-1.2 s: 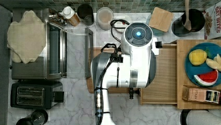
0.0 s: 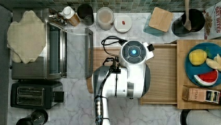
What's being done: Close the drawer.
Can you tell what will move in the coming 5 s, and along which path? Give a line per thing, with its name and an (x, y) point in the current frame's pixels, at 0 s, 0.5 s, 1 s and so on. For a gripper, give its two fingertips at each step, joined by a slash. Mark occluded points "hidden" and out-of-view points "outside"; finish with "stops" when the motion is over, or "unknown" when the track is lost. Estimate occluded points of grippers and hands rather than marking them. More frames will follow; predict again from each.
wooden drawer with black handle: (162, 74) (162, 74) (162, 74) (162, 74) (165, 74) (169, 74) (173, 74) (184, 74) (194, 74) stops
gripper: (129, 64)/(126, 63) (124, 64)/(121, 63) (119, 66)/(116, 66) (121, 72)/(118, 72) (126, 68)/(123, 68) (134, 67)/(132, 67) (142, 68)/(140, 68) (159, 67)/(156, 67) (167, 67)/(164, 66) stops

